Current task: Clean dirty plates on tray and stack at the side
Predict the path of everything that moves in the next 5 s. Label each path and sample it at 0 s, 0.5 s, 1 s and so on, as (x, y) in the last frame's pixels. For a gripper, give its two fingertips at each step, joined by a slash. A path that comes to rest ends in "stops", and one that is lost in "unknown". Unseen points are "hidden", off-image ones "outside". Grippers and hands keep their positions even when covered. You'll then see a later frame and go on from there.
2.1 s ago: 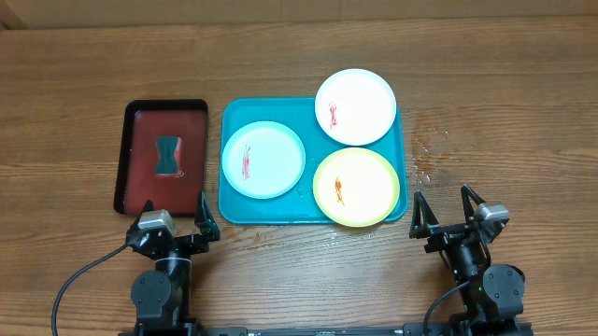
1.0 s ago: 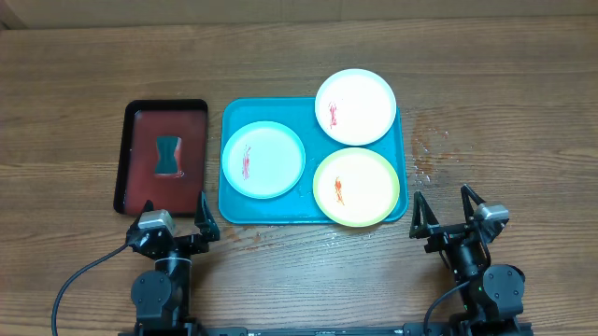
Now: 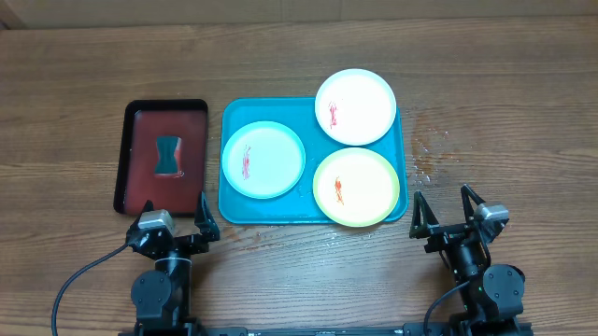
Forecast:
robot's left gripper: (152, 203)/(199, 194) (152, 203)/(199, 194) (154, 200)/(202, 192) (139, 194)/(194, 189) (115, 170)/(179, 162) (123, 144)/(186, 132) (137, 129)/(195, 117) (120, 131)/(173, 117) (118, 125)/(169, 112) (124, 121)/(170, 110) (127, 117)/(166, 107)
robot's right gripper: (419, 193)/(463, 187) (419, 193)/(464, 187) (418, 193)/(462, 187) (424, 196)/(471, 183) (441, 167)/(495, 159) (418, 141)/(471, 144) (368, 120)/(403, 124) (313, 138)/(333, 136) (300, 149)/(319, 148) (294, 151)/(308, 151) (303, 158)/(303, 158)

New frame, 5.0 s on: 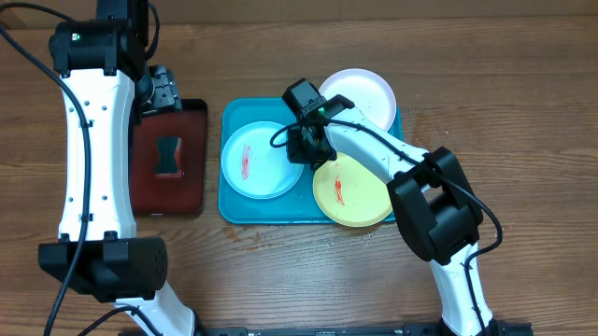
green and pink sponge: (168, 156) (168, 156) (168, 156) (168, 156) (168, 156) (169, 156) (170, 151) (172, 123) (211, 136) (242, 155) (252, 165)
robot's left gripper: (127, 117)/(166, 107) (127, 125)/(157, 120) (146, 149)/(163, 147) (154, 158)/(170, 157) (159, 158)/(172, 158) (164, 158)/(170, 158) (168, 162)/(169, 162) (166, 116)/(166, 116) (237, 141)/(237, 141) (247, 154)/(247, 154) (243, 162)/(243, 162)

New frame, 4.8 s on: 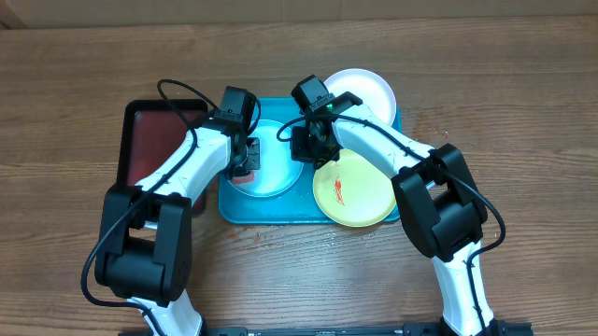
light blue plate: (263, 158) (263, 158) (264, 160) (263, 165) (261, 172) (259, 180) (259, 182) (259, 182) (259, 180) (259, 182) (261, 175)
green and pink sponge: (244, 164) (265, 167) (249, 162) (250, 163) (262, 166) (273, 170) (248, 174) (269, 188) (267, 166) (245, 178) (238, 159)
robot's left gripper: (238, 163)/(239, 162) (266, 166)/(266, 166) (228, 156)/(228, 156) (260, 168)/(260, 168) (242, 161)/(242, 161) (276, 174)/(276, 174) (236, 168)/(237, 168) (272, 196)/(272, 196) (261, 161)/(261, 161) (240, 180)/(240, 180) (277, 172)/(277, 172)
robot's right gripper: (304, 158)/(304, 158) (304, 159)/(304, 159) (305, 160)/(305, 160) (304, 175)/(304, 175) (300, 177)/(300, 177) (299, 177)/(300, 177) (299, 178)/(299, 178) (299, 178)/(299, 178) (299, 179)/(299, 179) (297, 178)/(297, 178) (304, 159)/(304, 159)

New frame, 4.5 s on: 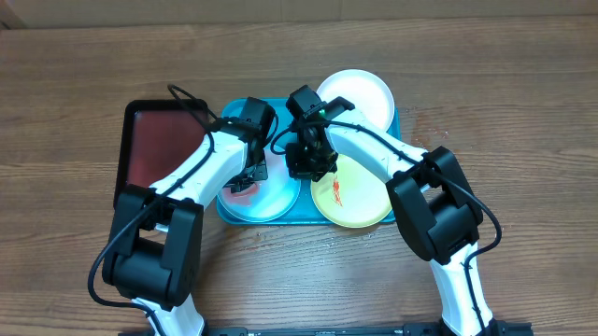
light blue plate: (259, 182) (261, 175) (263, 169) (271, 160) (289, 124) (306, 115) (309, 108) (312, 100) (345, 96) (395, 94) (427, 101)
green and pink sponge: (245, 178) (238, 159) (231, 139) (225, 128) (227, 134) stops
robot's left gripper: (240, 180)/(240, 180) (277, 172)/(277, 172) (258, 151)/(258, 151) (224, 125)/(225, 125) (226, 130)/(226, 130) stops
robot's right gripper: (297, 178)/(297, 178) (304, 159)/(304, 159) (302, 170)/(302, 171) (312, 162)/(312, 162) (345, 124)/(345, 124) (358, 124)/(358, 124) (354, 118)/(354, 118) (352, 112)/(352, 112) (375, 119)/(375, 119) (406, 113)/(406, 113) (483, 137)/(483, 137)

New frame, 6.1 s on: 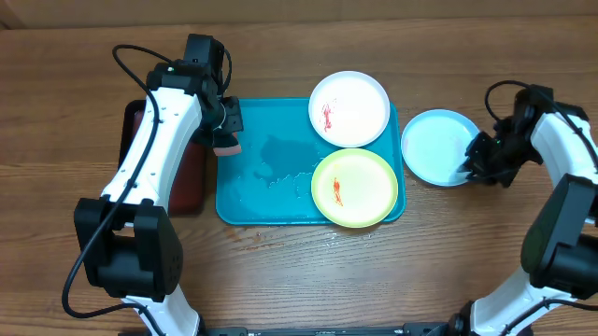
yellow plate: (354, 188) (352, 187) (342, 186) (312, 177) (288, 165) (287, 169) (286, 174) (284, 178) stops
green and pink sponge: (227, 136) (230, 136) (230, 137) (235, 139) (248, 158) (261, 168) (274, 170) (270, 176) (265, 181) (267, 183) (278, 180)
robot's left gripper: (226, 133)/(227, 133) (229, 133)/(229, 133) (230, 134)/(230, 134) (236, 132)/(236, 132) (247, 158)/(247, 158) (266, 166)/(266, 166) (286, 172)/(286, 172) (259, 178)/(259, 178) (302, 186)/(302, 186) (266, 186)/(267, 186) (252, 174)/(252, 174)
robot's right gripper: (455, 171)/(462, 176) (399, 176)/(409, 179) (383, 192)/(384, 192) (344, 180)/(344, 180) (327, 176)/(327, 176) (327, 180)/(327, 180) (327, 182)/(327, 182) (324, 184)/(324, 184) (328, 185)/(328, 185) (325, 187)/(325, 187) (327, 192)/(327, 192)

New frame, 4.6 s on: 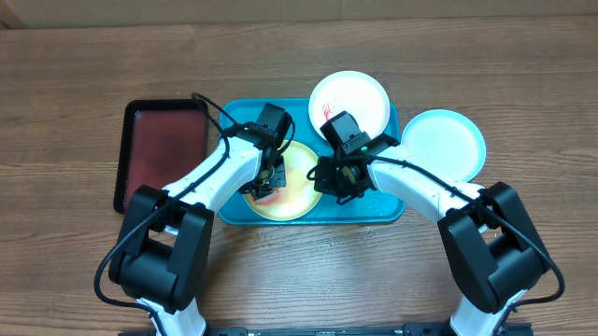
yellow plate: (282, 180) (283, 181) (283, 181) (287, 185) (292, 190) (336, 164) (363, 152) (369, 129) (375, 127) (417, 125) (470, 117)
green and pink sponge: (267, 184) (280, 180) (293, 175) (274, 169) (233, 162) (238, 160) stops
robot's left gripper: (260, 185)/(260, 185) (254, 169)/(254, 169) (289, 169)/(289, 169) (270, 166)/(270, 166) (233, 160)/(233, 160) (239, 156)/(239, 156) stops
robot's right gripper: (325, 187)/(325, 187) (327, 193)/(327, 193) (325, 193)/(325, 193) (325, 194)/(325, 194) (335, 196)/(335, 196) (379, 164)/(379, 164) (403, 159)/(403, 159) (407, 141)/(407, 141) (411, 146)/(411, 146) (442, 133)/(442, 133) (505, 157)/(505, 157)

